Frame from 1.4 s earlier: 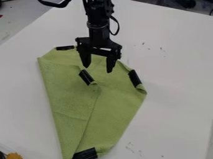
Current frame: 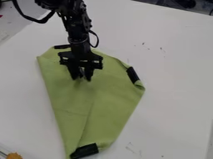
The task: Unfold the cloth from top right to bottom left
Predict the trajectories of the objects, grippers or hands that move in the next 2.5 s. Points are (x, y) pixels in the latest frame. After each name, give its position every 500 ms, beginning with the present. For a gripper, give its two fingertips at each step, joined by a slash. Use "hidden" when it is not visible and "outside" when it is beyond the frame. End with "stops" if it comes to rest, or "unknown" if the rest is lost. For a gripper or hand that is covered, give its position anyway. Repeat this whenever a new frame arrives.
green cloth with black taped corners: (89, 97) (90, 96) (89, 95) (77, 95) (68, 93) (65, 92)
black robot gripper: (75, 80)/(89, 81) (70, 76)/(79, 77) (36, 88)/(44, 87) (15, 90)/(24, 90) (1, 87)/(6, 87) outside

